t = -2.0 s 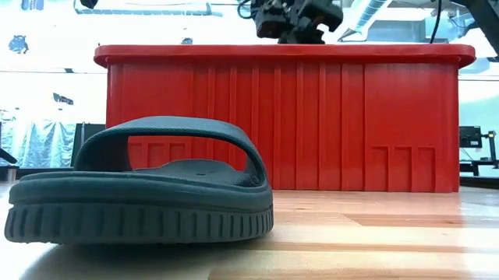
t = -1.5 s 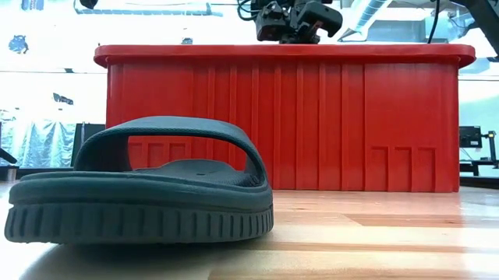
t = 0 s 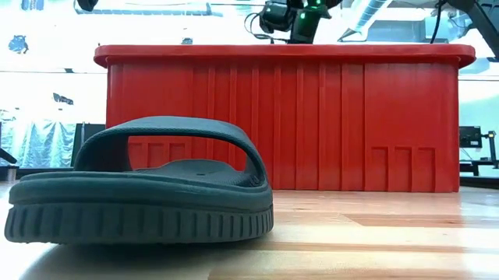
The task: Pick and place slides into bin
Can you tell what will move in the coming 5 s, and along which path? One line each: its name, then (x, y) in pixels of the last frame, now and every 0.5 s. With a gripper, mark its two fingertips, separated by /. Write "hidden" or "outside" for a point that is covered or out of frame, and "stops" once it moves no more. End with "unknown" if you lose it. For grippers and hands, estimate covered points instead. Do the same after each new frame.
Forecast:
robot's right gripper: (281, 105)/(281, 105) (283, 110)/(283, 110) (294, 136)/(294, 136) (296, 140)/(296, 140) (302, 141)/(302, 141) (302, 141)/(300, 141) (305, 137)/(303, 137) (297, 81)/(296, 81) (289, 7)/(289, 12) outside outside

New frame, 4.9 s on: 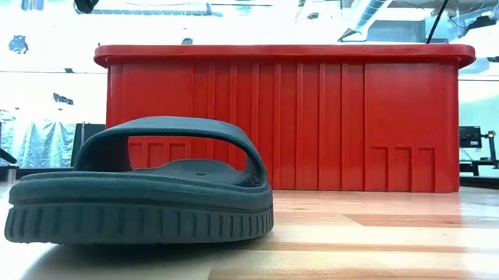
dark slide sandal: (140, 184) (140, 184) (140, 184) (133, 185) (127, 187) (165, 178) (218, 165) hidden hidden (303, 8) (313, 38)
robot's left gripper: outside outside outside outside outside outside (115, 5)/outside (113, 6)/outside (113, 6)/outside (115, 15)/(114, 6) (115, 22)/(116, 15)
robot's right gripper: outside outside (208, 17)/(207, 39) (203, 61)/(201, 96) (187, 130)/(188, 152) (205, 138)/(205, 140) (247, 48)/(247, 49) outside outside outside (317, 20)/(317, 20)

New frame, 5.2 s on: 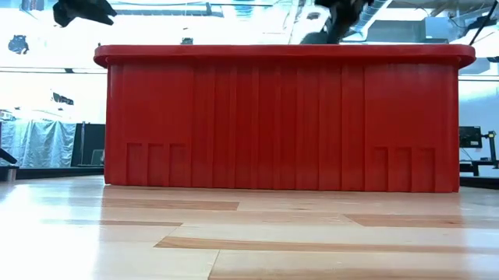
robot's left gripper: (114, 25)/(116, 18) (113, 26)/(116, 20) (116, 24)/(118, 18) (115, 24)/(118, 18) (115, 24)/(118, 18) (115, 24)/(118, 18) (115, 25)/(117, 18) (115, 25)/(117, 18) (118, 21)/(121, 15) outside outside
robot's right gripper: (322, 42)/(322, 42) (350, 87)/(350, 87) (366, 110)/(366, 110) (369, 150)/(369, 150) (362, 159)/(362, 159) (362, 159)/(361, 162) (362, 154)/(358, 163) (342, 139)/(339, 146) (319, 92)/(323, 97) outside outside

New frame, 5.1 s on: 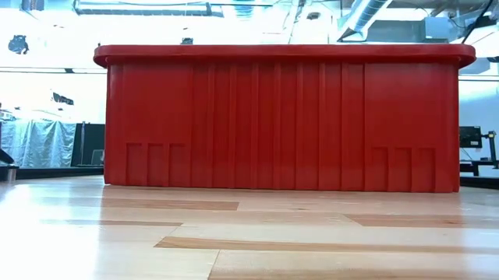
robot's left gripper: outside outside outside outside outside outside outside outside (84, 3)/outside (92, 24)/(80, 7) (99, 13)/outside

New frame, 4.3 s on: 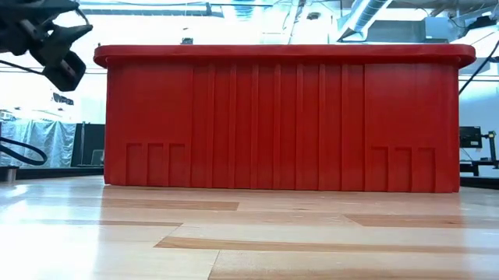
robot's left gripper: (90, 28)/(77, 11) (98, 18)/(87, 1) (98, 2)/outside (100, 20)/(89, 5) (99, 21)/(88, 6) (98, 24)/(87, 10) (97, 44)/(86, 32) stops

